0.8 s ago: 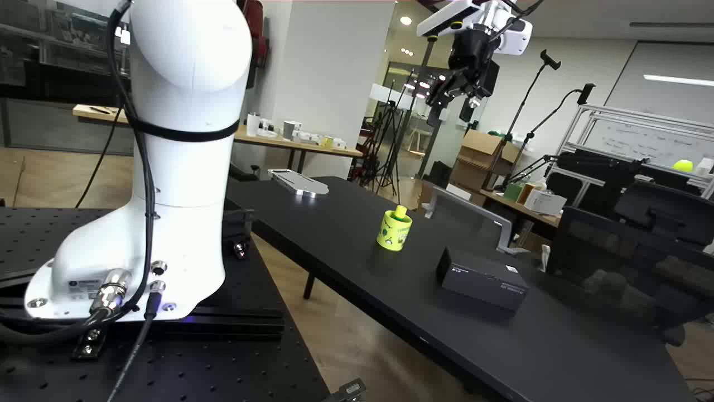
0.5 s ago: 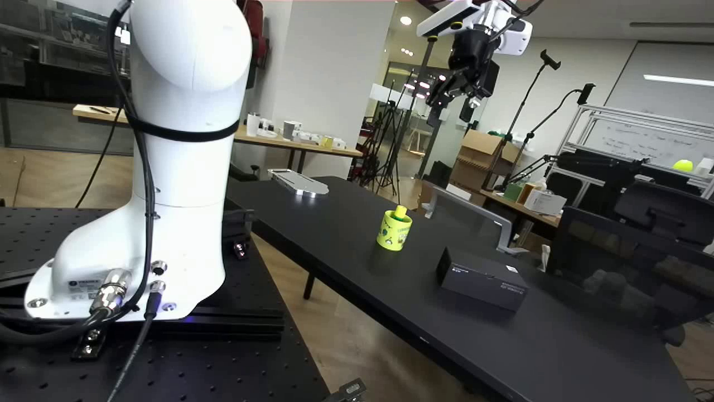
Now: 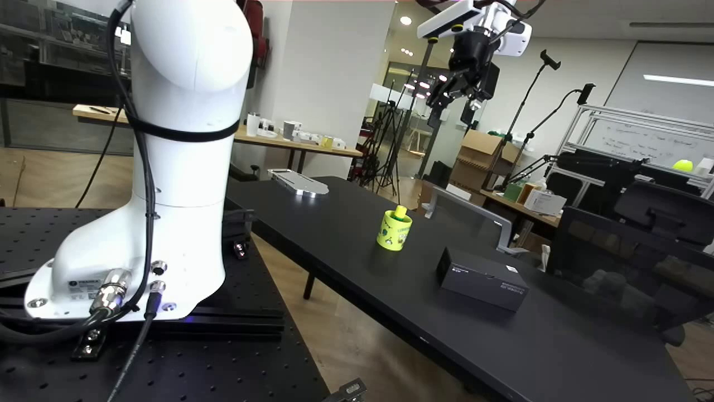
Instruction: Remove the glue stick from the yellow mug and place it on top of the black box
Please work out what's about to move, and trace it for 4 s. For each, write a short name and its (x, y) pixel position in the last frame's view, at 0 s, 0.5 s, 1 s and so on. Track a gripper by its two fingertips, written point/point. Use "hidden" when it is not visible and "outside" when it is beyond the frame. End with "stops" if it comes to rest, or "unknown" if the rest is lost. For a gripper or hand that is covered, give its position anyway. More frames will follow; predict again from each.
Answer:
yellow and green glue stick: (395, 224) (395, 224) (395, 224) (395, 224) (395, 224) (395, 224) (398, 223) (415, 206) (449, 201)
black robot gripper: (431, 125)/(465, 123) (418, 148)/(451, 150) (406, 170)/(437, 177) (395, 191)/(424, 202) (395, 197)/(418, 207) (395, 203)/(412, 211) (398, 206)/(410, 211) (417, 188)/(427, 192) (451, 181)/(462, 186)

